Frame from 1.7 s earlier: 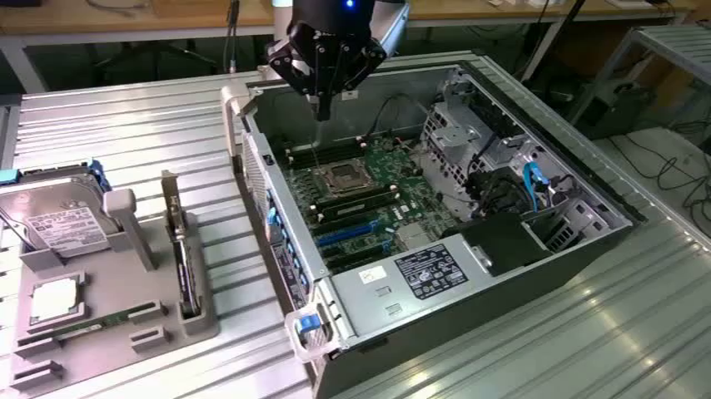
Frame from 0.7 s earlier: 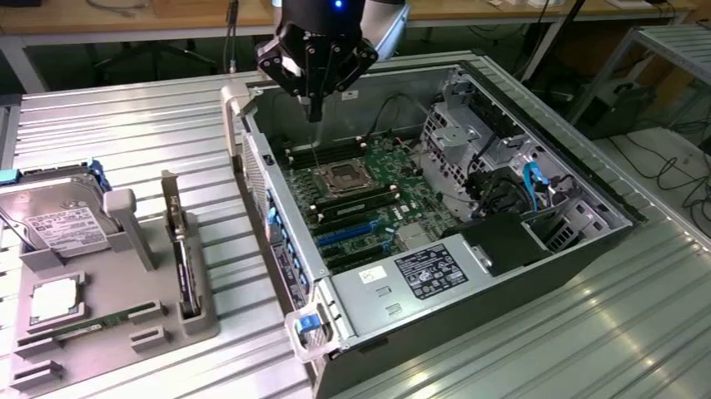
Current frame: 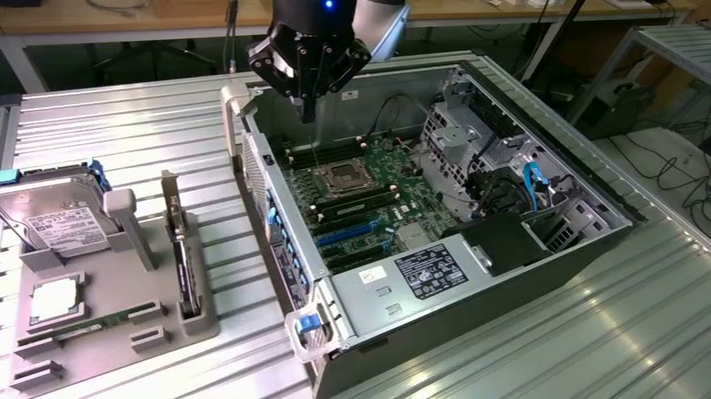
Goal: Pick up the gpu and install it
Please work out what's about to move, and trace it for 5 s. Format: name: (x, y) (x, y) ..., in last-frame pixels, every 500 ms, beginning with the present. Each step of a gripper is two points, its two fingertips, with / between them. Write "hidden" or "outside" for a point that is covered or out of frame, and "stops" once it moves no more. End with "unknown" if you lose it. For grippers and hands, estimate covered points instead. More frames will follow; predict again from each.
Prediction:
gripper: (308, 118)/(307, 118) (302, 119)/(302, 119) (297, 120)/(297, 120) (293, 121)/(293, 121) (289, 121)/(289, 121) (285, 122)/(285, 122) (281, 123)/(280, 123) (277, 124)/(276, 124) (273, 124)/(273, 124) (269, 125)/(268, 125) (264, 127)/(263, 127)

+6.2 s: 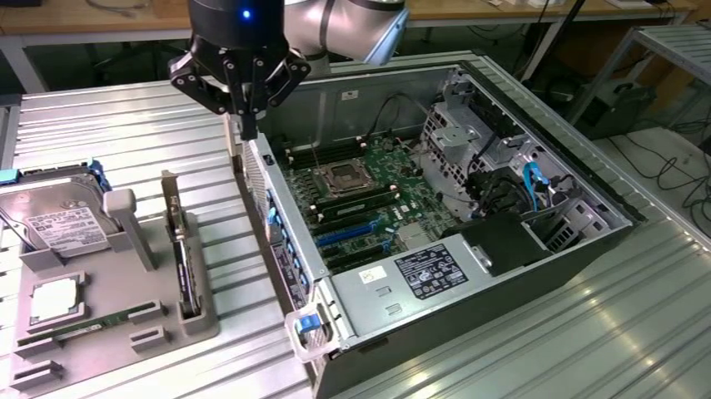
gripper: (250, 135)/(249, 135) (244, 137)/(244, 137) (239, 138)/(239, 138) (234, 139)/(234, 139) (230, 141)/(229, 141) (226, 142)/(225, 142) (221, 143)/(220, 143) (215, 145)/(214, 145) (209, 146)/(209, 146) (204, 148)/(203, 148) (198, 149)/(197, 149)

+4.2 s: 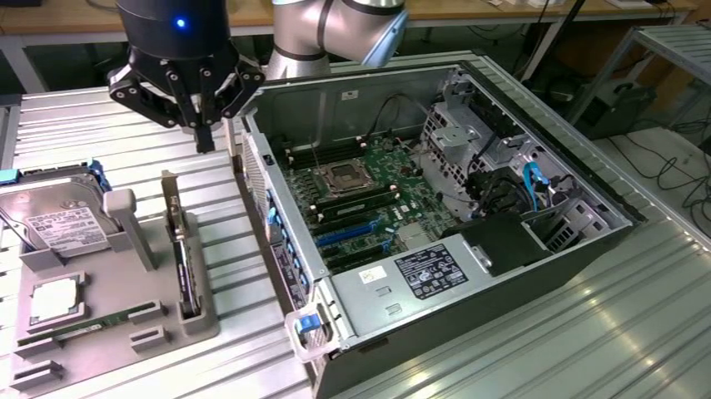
gripper: (207, 147)/(207, 147) (201, 148)/(201, 149) (196, 150)/(195, 150) (191, 151)/(191, 151) (186, 153)/(185, 153) (180, 155)/(179, 155) (175, 157)/(174, 157) (166, 159)/(166, 159) (159, 162)/(159, 162) (154, 164)/(153, 164) (147, 166)/(147, 166)

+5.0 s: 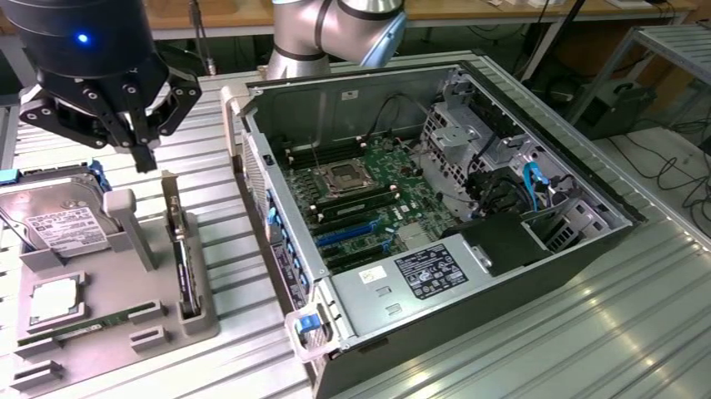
gripper: (147, 166)/(147, 166) (141, 168)/(140, 169) (137, 170)/(136, 170) (136, 170)/(135, 170) (136, 170)/(135, 170) (138, 170)/(133, 171) (150, 167)/(120, 173) (170, 158)/(95, 174) stops

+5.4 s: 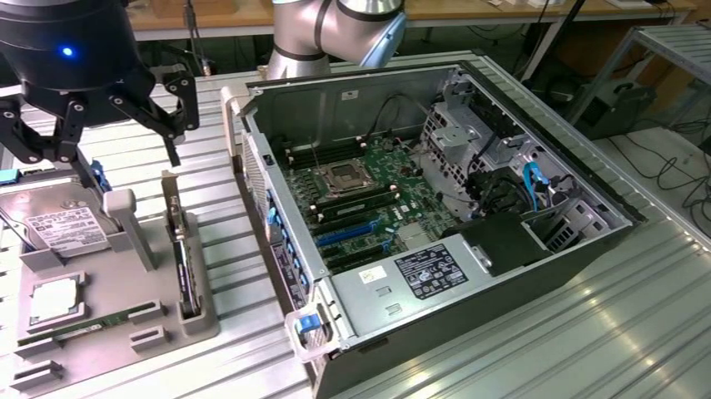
gripper: (171, 162)/(95, 181) (173, 163)/(97, 182) (173, 165)/(97, 184) (174, 167)/(98, 186) (175, 169)/(99, 188) (176, 172)/(100, 192) (177, 176)/(101, 195) (178, 181)/(102, 202) (184, 186)/(110, 206) (189, 192)/(117, 210) (190, 194)/(119, 212)

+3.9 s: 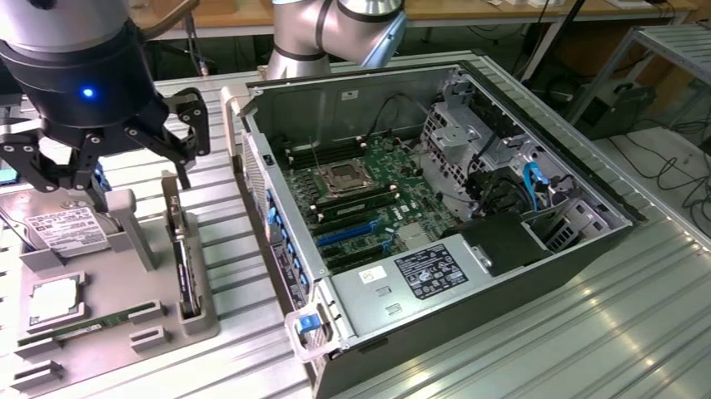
gripper: (182, 185)/(108, 205) (189, 191)/(116, 209) (190, 193)/(118, 212) (190, 195)/(120, 213) (191, 198)/(122, 216) (192, 202)/(124, 221) (193, 206)/(126, 224) (194, 210)/(128, 228) (196, 217)/(132, 235) (198, 222)/(134, 240) (200, 229)/(137, 247)

